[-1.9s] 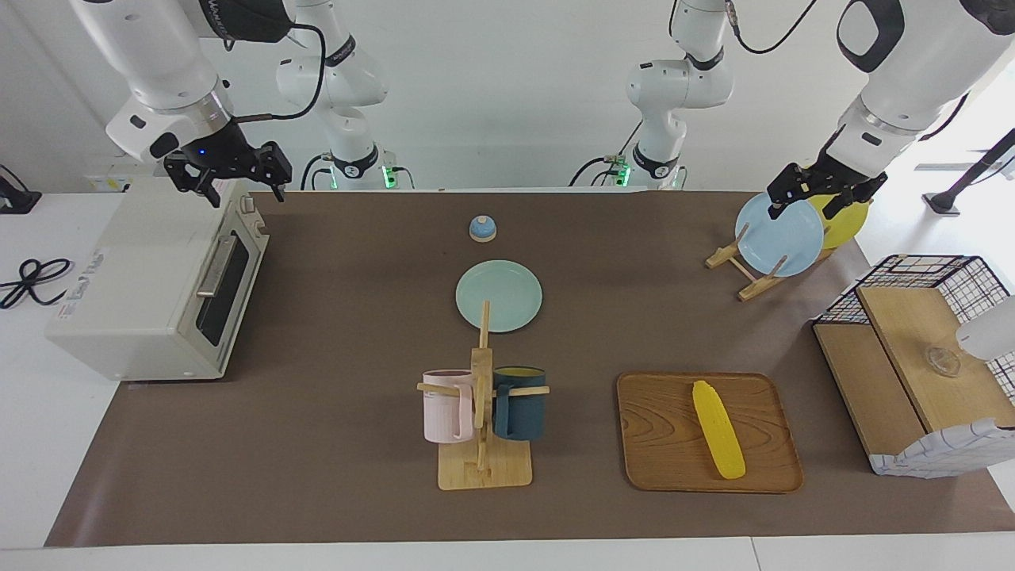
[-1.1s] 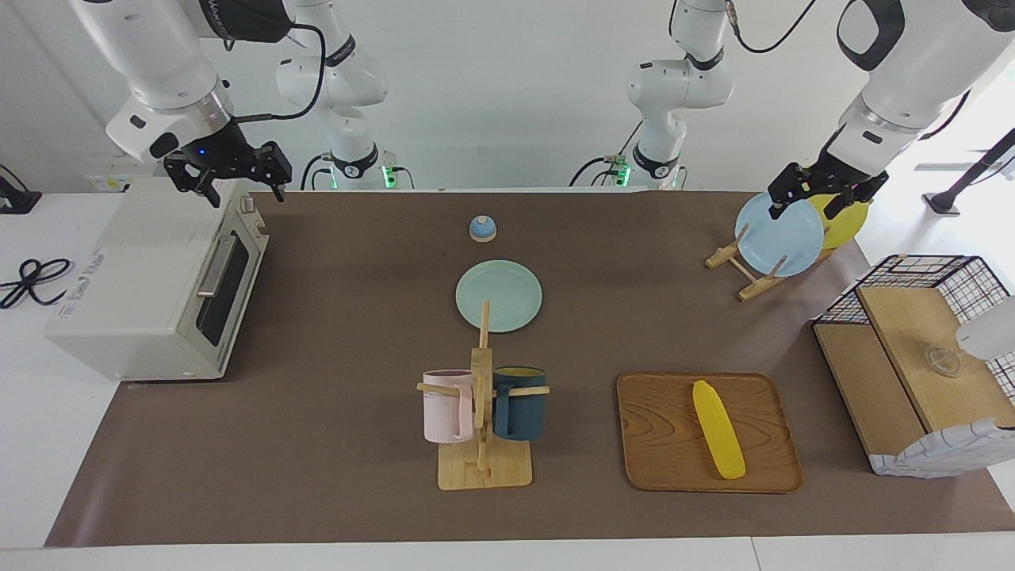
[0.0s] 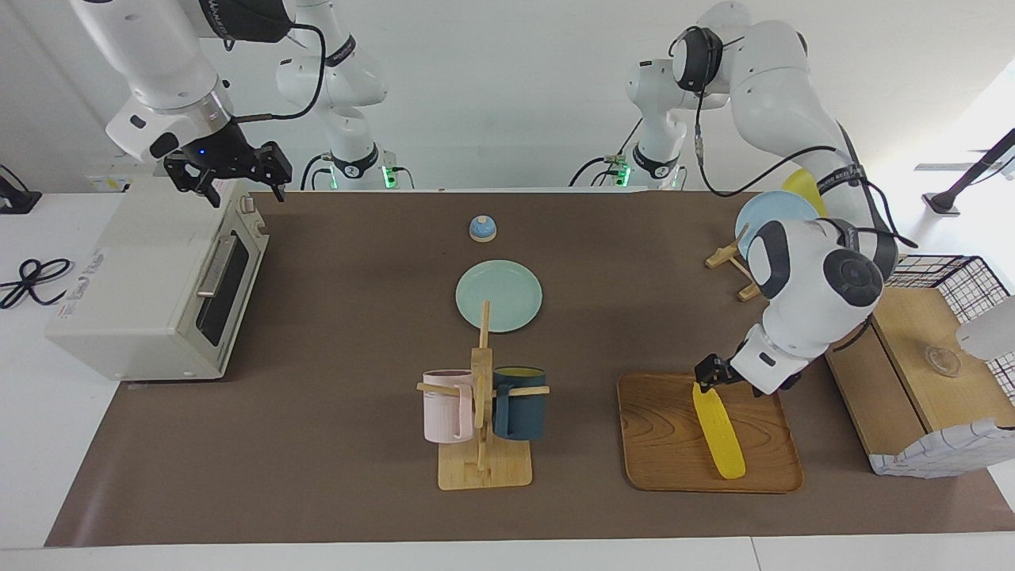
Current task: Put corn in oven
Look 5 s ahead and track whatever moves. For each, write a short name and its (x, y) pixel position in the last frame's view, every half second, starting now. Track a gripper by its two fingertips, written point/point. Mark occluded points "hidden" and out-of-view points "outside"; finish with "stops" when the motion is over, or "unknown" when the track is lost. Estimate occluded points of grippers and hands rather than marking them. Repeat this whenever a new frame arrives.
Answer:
yellow corn cob: (718, 428) (718, 428) (718, 427) (702, 382) (633, 319) (529, 287) (519, 299) (510, 300) stops
oven door with glass window: (227, 289) (227, 289) (227, 289) (227, 289) (227, 289) (229, 289) (243, 291) (264, 302) (279, 312) stops
robot's left gripper: (707, 399)/(755, 402) (709, 429)/(757, 432) (707, 437)/(747, 439) (708, 419)/(735, 420) (603, 309)/(630, 310) (514, 288)/(538, 292) (502, 309)/(525, 312) (494, 306)/(529, 311) (543, 294)/(588, 297) (717, 277)/(769, 276) (771, 237)/(822, 236)
robot's right gripper: (218, 202)/(278, 198) (211, 204)/(268, 200) (243, 245)/(254, 244) (228, 261)/(228, 260) (217, 259)/(217, 259) (223, 261)/(223, 260) (271, 274)/(271, 274) (316, 309)/(316, 309) (325, 324)/(326, 324) (390, 311)/(423, 304) (501, 283)/(546, 283)

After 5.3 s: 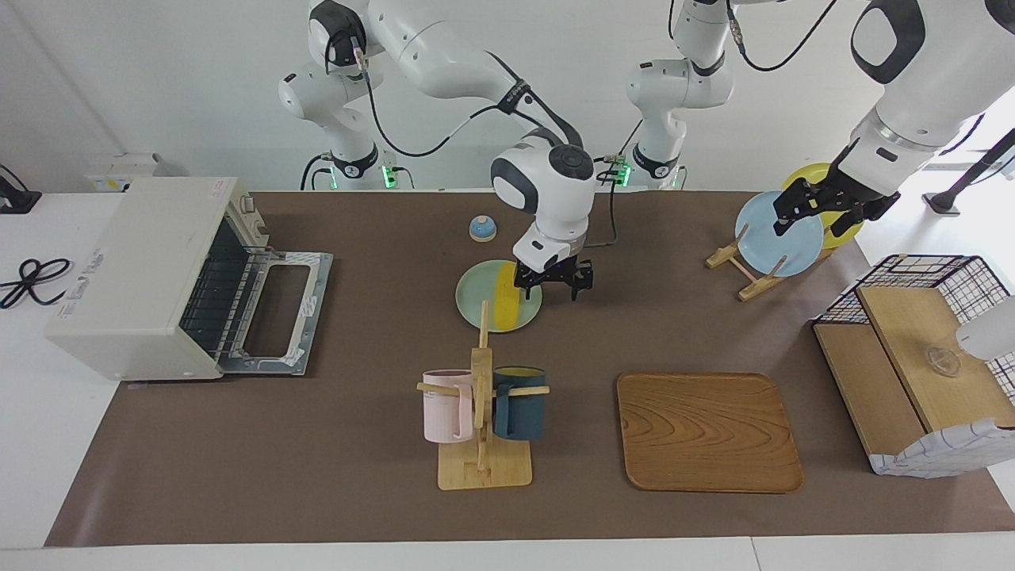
yellow corn cob: (506, 297) (500, 298) (495, 299) (451, 299) (361, 298) (272, 297) (228, 296) (213, 295) (218, 295) (227, 290) (228, 290)
pale green plate: (498, 295) (496, 298) (494, 300) (455, 301) (370, 299) (284, 297) (241, 297) (224, 297) stops
robot's left gripper: (782, 230)/(836, 230) (805, 211)/(860, 210) (817, 202)/(874, 201) (821, 205)/(879, 204) (803, 250)/(856, 248) (791, 284)/(843, 282) (792, 284)/(844, 282) (791, 284)/(843, 282) (790, 279)/(842, 277) (784, 244)/(836, 243) (778, 228)/(828, 227)
robot's right gripper: (528, 299)/(570, 301) (529, 308)/(550, 309) (533, 308)/(538, 308) (510, 306)/(512, 306) (396, 300)/(397, 300) (310, 287)/(311, 287) (279, 295)/(280, 296) (268, 293)/(269, 293) (259, 292)/(264, 292) (273, 290)/(294, 290) (325, 292)/(326, 292)

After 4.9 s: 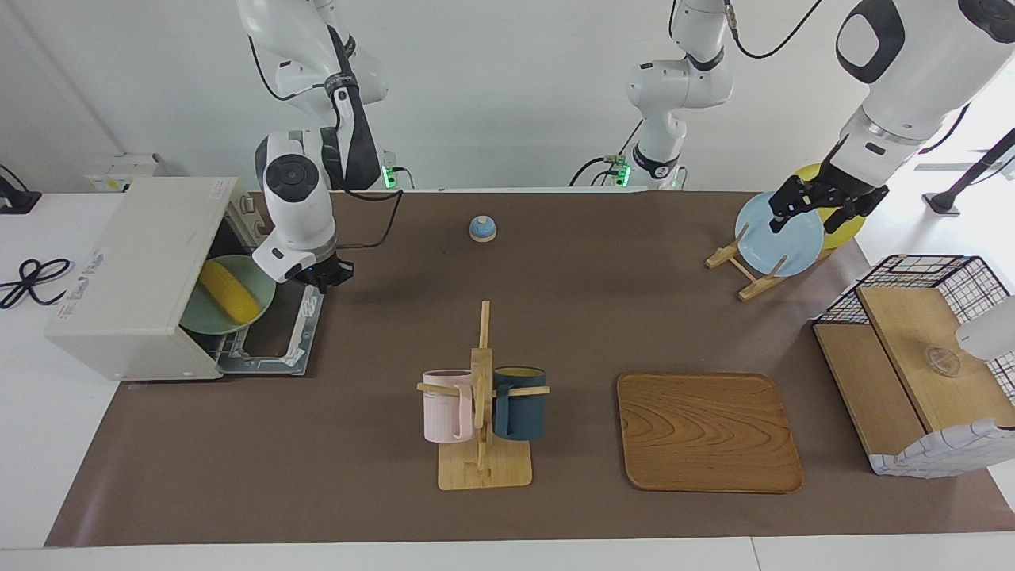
yellow corn cob: (228, 290) (228, 290) (228, 290) (219, 289) (206, 287) hidden hidden hidden hidden hidden hidden
oven door with glass window: (279, 312) (279, 312) (279, 312) (271, 306) (249, 294) (227, 289) stops
robot's right gripper: (321, 291)/(324, 291) (331, 297)/(332, 297) (329, 298)/(330, 298) (323, 292)/(323, 292) (260, 255)/(260, 255) (219, 239)/(219, 239) (233, 207)/(245, 206) (229, 200)/(248, 198) (216, 200)/(274, 195) stops

